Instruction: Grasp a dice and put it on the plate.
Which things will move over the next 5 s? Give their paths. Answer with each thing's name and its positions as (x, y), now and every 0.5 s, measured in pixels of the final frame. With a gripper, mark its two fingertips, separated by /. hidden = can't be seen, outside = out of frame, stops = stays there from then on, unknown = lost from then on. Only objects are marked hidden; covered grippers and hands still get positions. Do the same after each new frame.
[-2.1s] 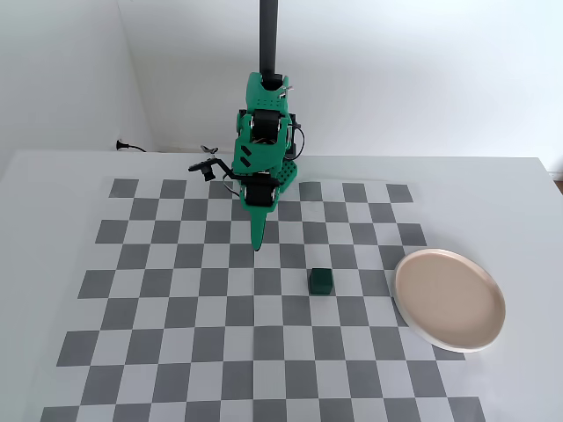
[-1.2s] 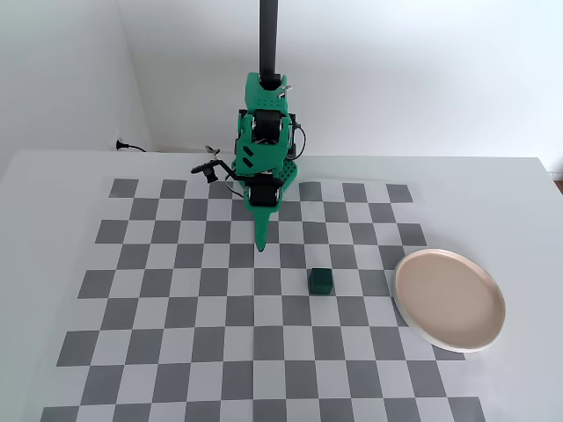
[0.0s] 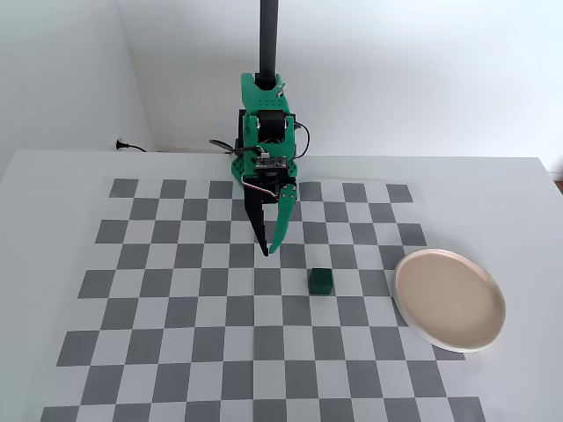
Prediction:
dark green cube: (321, 281) (321, 281) (321, 281) (321, 281) (321, 281) (321, 281) (320, 282) (319, 282) (324, 279) (345, 263) (367, 246)
gripper: (268, 257)/(268, 257) (281, 258)/(301, 254) (303, 251)/(327, 243) (315, 250)/(340, 242) (317, 268)/(342, 259) (314, 280)/(341, 271) (303, 282)/(331, 274) (304, 286)/(331, 278) (309, 291)/(334, 281) (309, 288)/(323, 283) (345, 257)/(358, 250)

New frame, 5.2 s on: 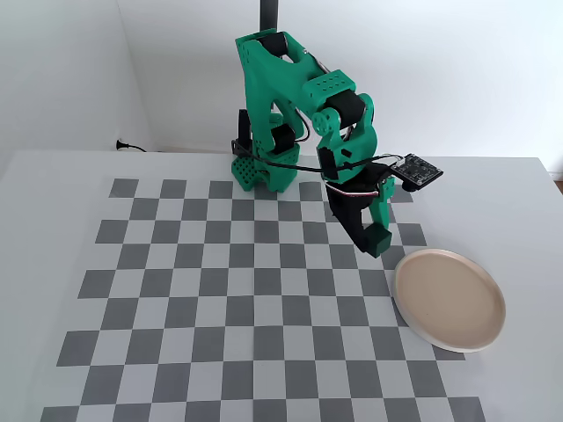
dark green cube: (376, 240) (404, 258) (433, 277) (462, 295) stops
gripper: (366, 254)/(379, 245) (411, 280)/(423, 271) (447, 301)/(456, 290) (454, 304)/(471, 285) (444, 284)/(460, 267) (434, 235)/(434, 235) (392, 188)/(392, 188) (326, 201)/(326, 201) (286, 219)/(286, 219) (260, 239)/(260, 239) (257, 250)/(257, 250)

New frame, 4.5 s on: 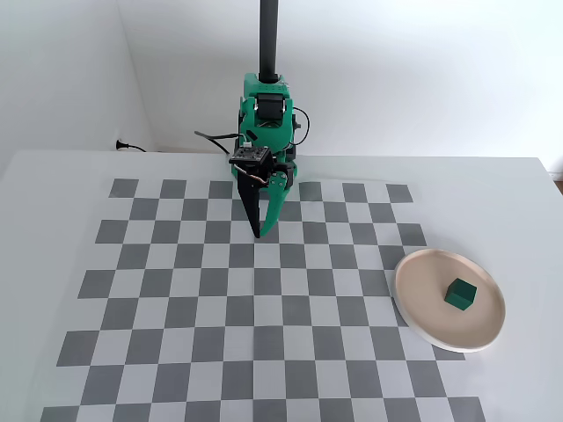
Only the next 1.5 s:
gripper: (260, 239)/(260, 239) (257, 250)/(257, 250) (251, 252)/(251, 252) (250, 252)/(250, 252)

